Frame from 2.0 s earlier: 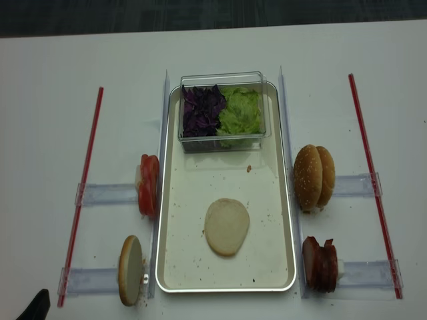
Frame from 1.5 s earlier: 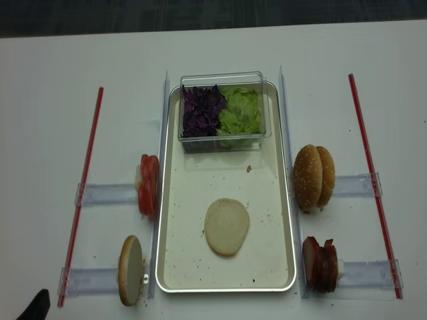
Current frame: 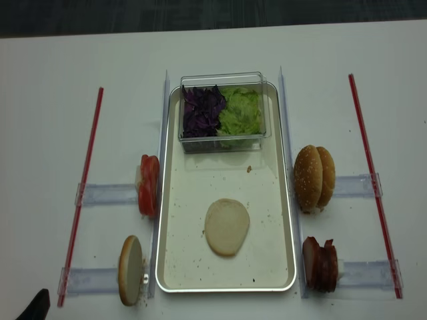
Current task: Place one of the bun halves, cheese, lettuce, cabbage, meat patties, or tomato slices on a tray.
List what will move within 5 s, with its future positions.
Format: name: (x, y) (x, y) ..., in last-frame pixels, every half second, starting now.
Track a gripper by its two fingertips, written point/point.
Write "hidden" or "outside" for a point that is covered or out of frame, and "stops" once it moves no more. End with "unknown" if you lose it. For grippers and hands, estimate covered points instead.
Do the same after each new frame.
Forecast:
right gripper: outside outside (417, 164)/(426, 162) (395, 115)/(426, 112) (373, 76)/(415, 73) (360, 68)/(398, 65) (353, 78)/(389, 76) (343, 86)/(378, 84) (326, 89)/(361, 88) (299, 97)/(334, 95) (269, 100)/(304, 97)

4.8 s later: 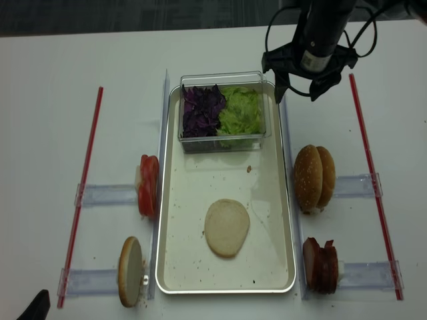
right gripper: (278, 104)/(312, 101) (251, 91)/(285, 89) (233, 99)/(267, 98) (222, 106)/(255, 104) (224, 109)/(256, 104) (227, 117)/(256, 111) (227, 130)/(255, 123) (228, 132)/(253, 125) (231, 133)/(250, 127) (235, 131)/(249, 127) (236, 117)/(246, 115)

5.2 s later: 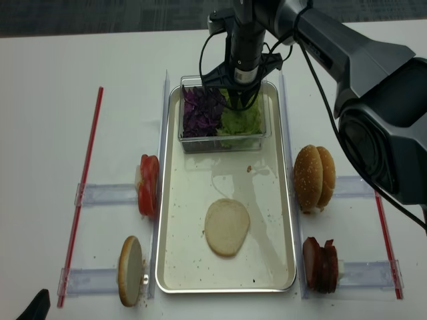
green lettuce leaf: (240, 115) (240, 115) (240, 116) (240, 117) (241, 117) (241, 116) (240, 105) (235, 82) (231, 75) (232, 79) (240, 91)
right gripper: (235, 109)/(244, 107) (231, 116)/(247, 112) (231, 120)/(245, 116) (235, 122)/(244, 119) (238, 121)/(243, 120) (239, 120)/(243, 118) (237, 103)/(241, 102) (235, 79)/(239, 78) (233, 71)/(237, 70) (233, 75)/(237, 74) (239, 86)/(243, 85)

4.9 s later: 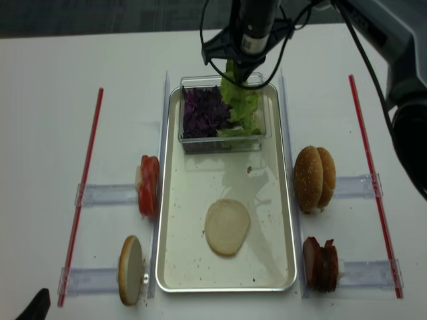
green lettuce leaf: (240, 89) (242, 98) (225, 151) (222, 195) (231, 216) (233, 220) (233, 227) (229, 228) (222, 218) (224, 219) (226, 220)
right gripper: (238, 85)/(242, 83) (242, 93)/(246, 92) (224, 144)/(229, 142) (221, 187)/(225, 185) (229, 206)/(234, 204) (231, 211)/(236, 208) (231, 218)/(236, 216) (227, 219)/(232, 216) (221, 210)/(226, 207) (224, 213)/(229, 210) (225, 213)/(231, 208)

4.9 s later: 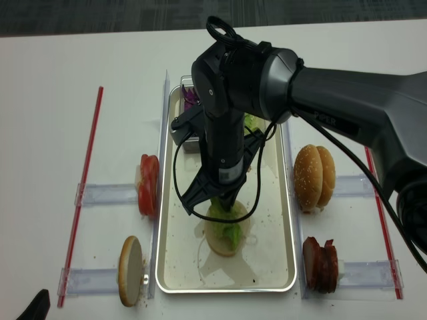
right gripper: (225, 213)/(230, 209) (222, 215)/(236, 203) (217, 218)/(242, 198) (213, 223)/(246, 193) (208, 210)/(243, 176) (199, 179)/(235, 142) (211, 157)/(247, 123) (248, 122)/(286, 97) (296, 92)/(338, 76) (336, 76)/(380, 67) (358, 71)/(403, 66)

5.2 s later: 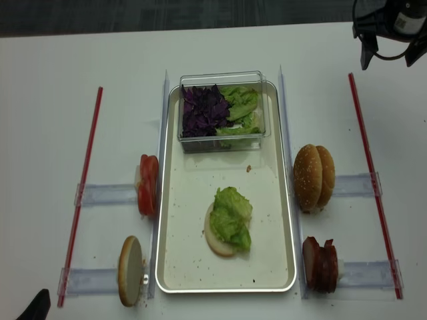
right gripper: (364, 70)/(408, 67) (363, 85)/(407, 82) (372, 113)/(419, 109) (391, 127)/(425, 124) (415, 180)/(426, 178) outside outside outside outside outside outside

